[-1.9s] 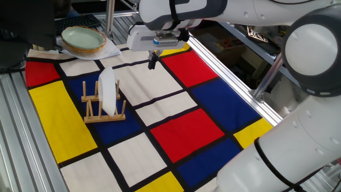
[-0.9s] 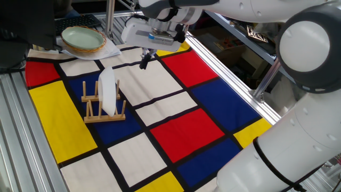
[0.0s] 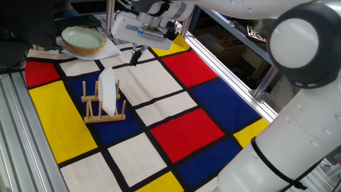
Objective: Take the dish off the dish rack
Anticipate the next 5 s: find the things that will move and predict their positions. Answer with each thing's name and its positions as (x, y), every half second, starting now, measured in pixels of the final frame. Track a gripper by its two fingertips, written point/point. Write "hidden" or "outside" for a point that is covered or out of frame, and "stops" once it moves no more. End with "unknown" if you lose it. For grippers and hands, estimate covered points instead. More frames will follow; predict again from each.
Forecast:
gripper: (133, 66)/(133, 66) (131, 64)/(131, 64) (131, 64)/(131, 64) (131, 64)/(131, 64) (126, 66)/(126, 66) (121, 69)/(121, 69) (118, 71)/(118, 71) (117, 72)/(117, 72) stops

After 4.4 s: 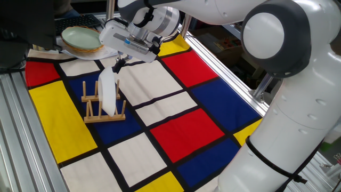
gripper: (115, 72)/(115, 72) (115, 72)/(115, 72) (117, 70)/(117, 70) (117, 70)/(117, 70) (117, 70)/(117, 70) (117, 70)/(117, 70) (127, 74)/(106, 66) (120, 78)/(100, 70) stops

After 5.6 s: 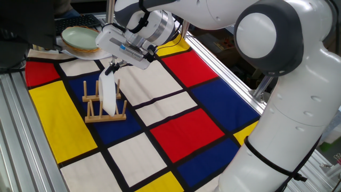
white dish: (108, 91) (106, 92) (101, 94) (101, 92) (102, 87) (104, 83) (108, 79) (112, 74) (116, 74) (119, 75) (128, 70)
gripper: (118, 80)/(99, 71) (108, 76)/(107, 76) (103, 76)/(102, 75) (101, 75)/(100, 75) (102, 71)/(102, 70) (104, 61)/(103, 60) (105, 53)/(105, 52) (108, 53)/(107, 52) (113, 52)/(112, 52) (115, 55)/(114, 54) (121, 54)/(120, 53)

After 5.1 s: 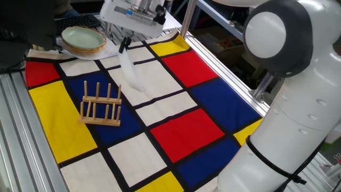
white dish: (130, 69) (140, 66) (144, 65) (143, 68) (144, 71) (143, 73) (142, 76) stops
gripper: (123, 53)/(122, 53) (131, 52)/(130, 52) (133, 53)/(133, 53) (133, 56)/(133, 56) (132, 60)/(131, 60) (133, 64)/(132, 64) stops

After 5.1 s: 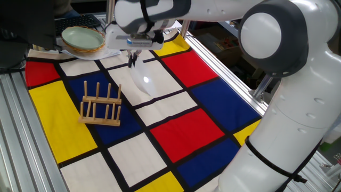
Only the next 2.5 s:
white dish: (142, 78) (147, 83) (151, 86) (152, 91) (153, 93) (154, 93)
gripper: (131, 66)/(130, 66) (135, 74)/(134, 74) (138, 78)/(138, 79) (138, 86)/(137, 86) (137, 92)/(136, 92) (135, 93)/(135, 94)

